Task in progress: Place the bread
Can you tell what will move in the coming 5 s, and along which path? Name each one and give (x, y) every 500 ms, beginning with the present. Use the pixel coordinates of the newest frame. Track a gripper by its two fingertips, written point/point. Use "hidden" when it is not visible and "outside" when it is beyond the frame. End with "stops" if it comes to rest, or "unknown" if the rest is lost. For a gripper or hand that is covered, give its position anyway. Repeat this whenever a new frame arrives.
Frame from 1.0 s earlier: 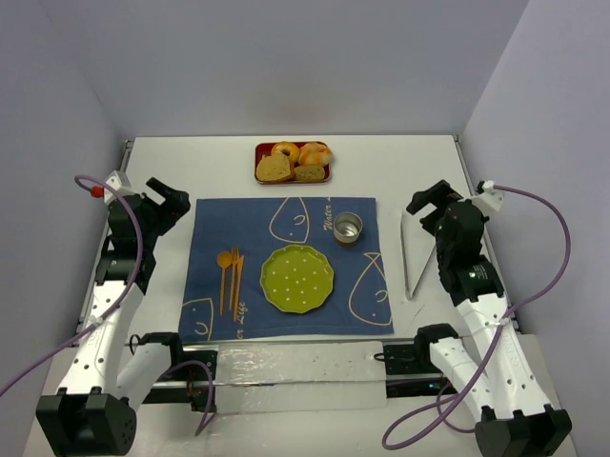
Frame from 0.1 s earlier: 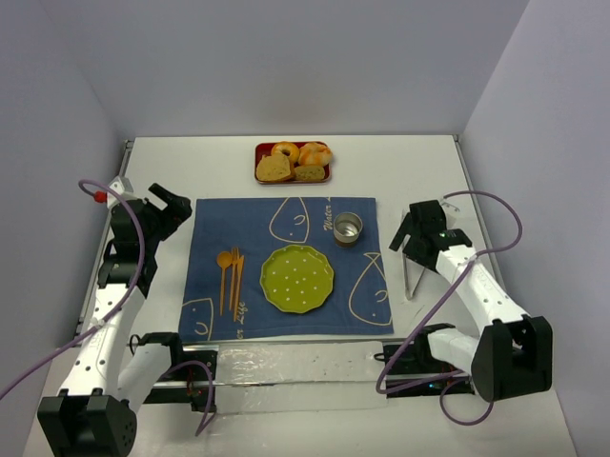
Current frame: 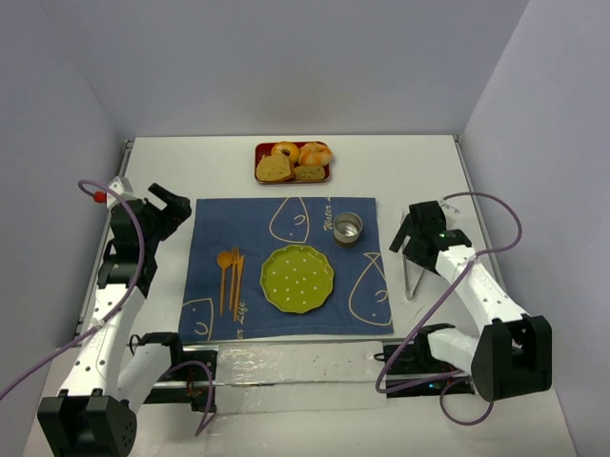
metal tongs: (416, 255) (416, 255) (413, 248) (428, 225) (362, 189) (311, 178) (308, 180) (309, 183) (305, 185) (305, 184) (311, 190)
robot's right gripper: (400, 250)/(429, 265) (398, 264)/(426, 278) (397, 252)/(423, 266) (412, 246)/(420, 250) (375, 198)/(384, 200) (310, 185)/(320, 186) (308, 185)/(321, 186) (309, 191)/(323, 192) (307, 194)/(320, 196) (307, 190)/(313, 191) (309, 193)/(315, 194)

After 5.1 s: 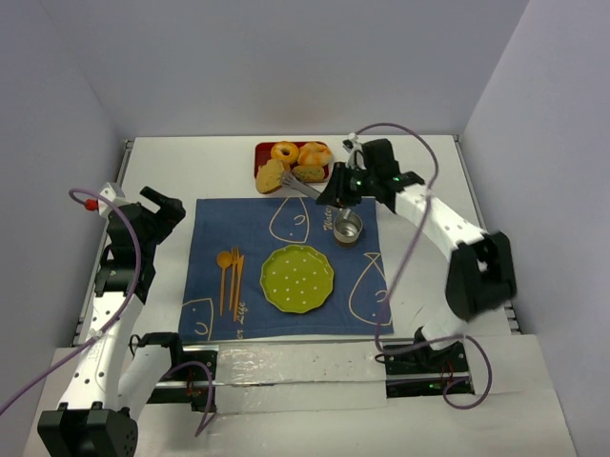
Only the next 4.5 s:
metal tongs: (313, 192) (339, 239) (351, 289) (352, 294) (364, 261) (384, 183) (414, 184) (409, 208) (408, 213) (408, 213)
large bread slice: (273, 176) (287, 208) (297, 267) (297, 282) stops
robot's right gripper: (317, 201)/(323, 201) (347, 262)/(352, 262) (355, 305)/(360, 306) (354, 301)/(366, 303) (369, 259)/(373, 260) (390, 179)/(394, 181) (407, 202)/(414, 204) (397, 216)/(419, 222) (409, 192)/(439, 206) (413, 211)/(443, 227)

